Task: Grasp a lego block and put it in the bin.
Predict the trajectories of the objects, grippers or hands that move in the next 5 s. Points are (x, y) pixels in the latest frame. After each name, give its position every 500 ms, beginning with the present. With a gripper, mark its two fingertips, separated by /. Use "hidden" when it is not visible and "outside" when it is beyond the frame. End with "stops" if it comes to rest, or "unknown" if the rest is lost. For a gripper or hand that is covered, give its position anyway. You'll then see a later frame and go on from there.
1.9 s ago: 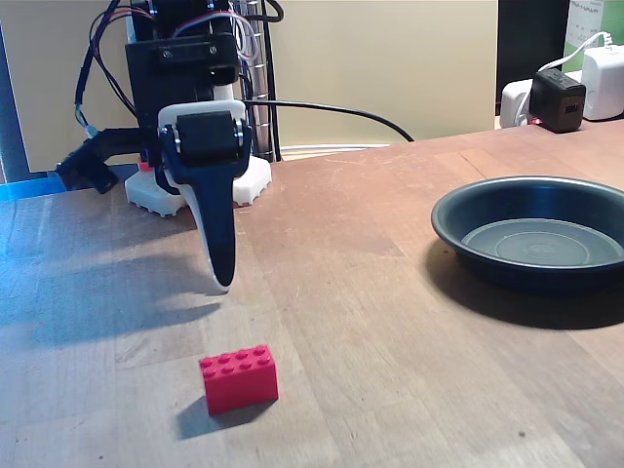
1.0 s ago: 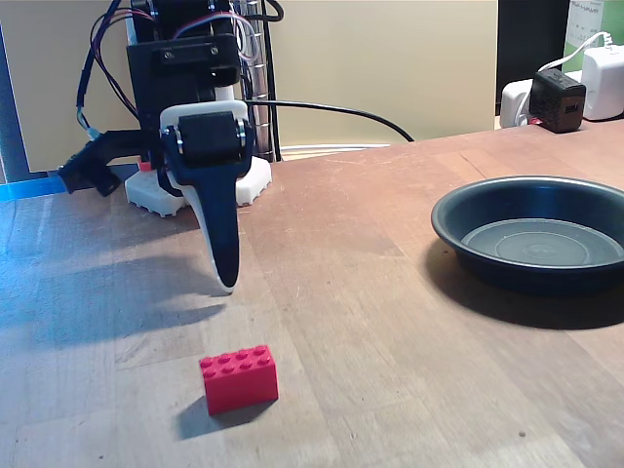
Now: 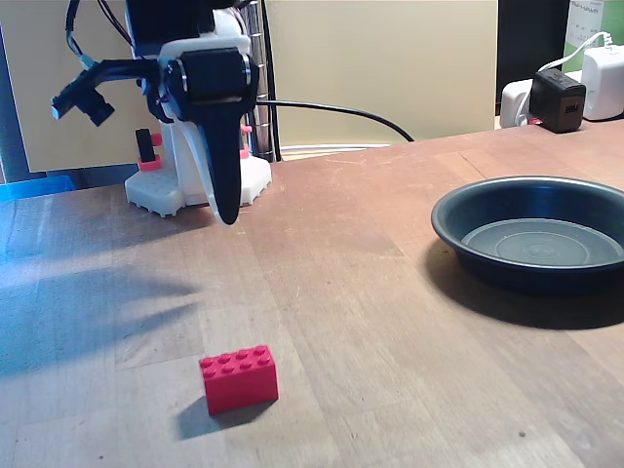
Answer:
red lego block: (239, 380) (239, 380) (239, 380) (239, 380) (239, 380) (239, 380) (234, 376) (215, 364) (215, 361) (232, 254) (315, 190)
black and white gripper: (222, 220)/(229, 221) (233, 239)/(241, 246) (235, 267)/(244, 277) (233, 290)/(258, 312) (237, 328)/(266, 362) (236, 347)/(266, 386) (237, 350)/(262, 384) (231, 345)/(250, 368) (231, 344)/(249, 365) (243, 236)/(267, 257) (325, 175)/(346, 193)

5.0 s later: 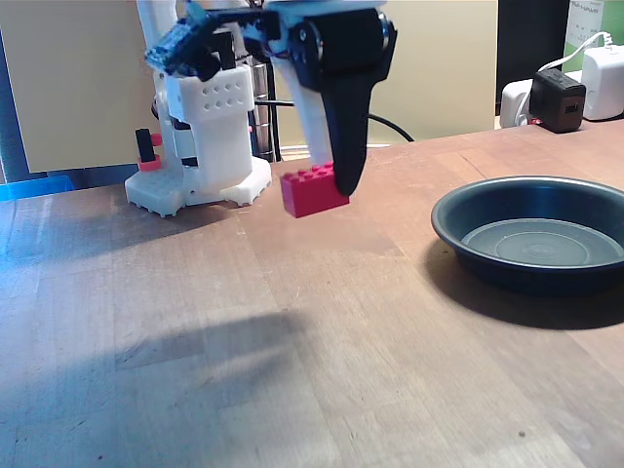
red lego block: (315, 190) (401, 152) (464, 160) (529, 175) (530, 210) (520, 243) (546, 254) stops
black and white gripper: (325, 175)/(346, 193) (409, 139)/(429, 154) (473, 147)/(491, 161) (537, 161)/(557, 175) (543, 191)/(567, 205) (535, 195)/(568, 208) (499, 188)/(529, 203) (449, 171)/(471, 178) (362, 168)/(378, 170) (251, 212)/(264, 214) (214, 281)/(223, 284)

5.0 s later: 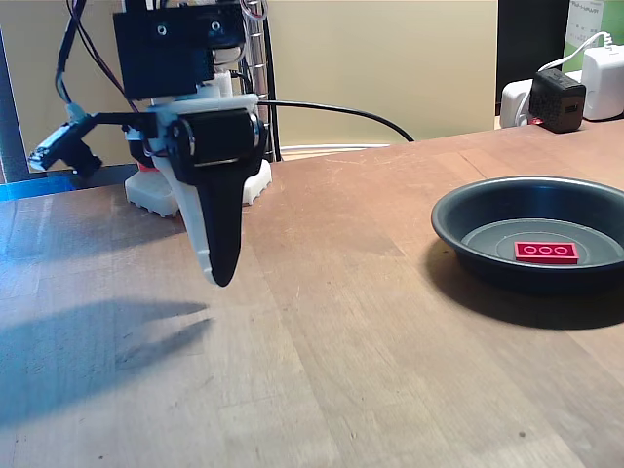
black and white gripper: (214, 281)/(223, 284) (198, 271)/(206, 273) (202, 277)/(207, 276) (206, 283)/(209, 279) (208, 275)/(211, 269) (206, 270)/(207, 264) stops

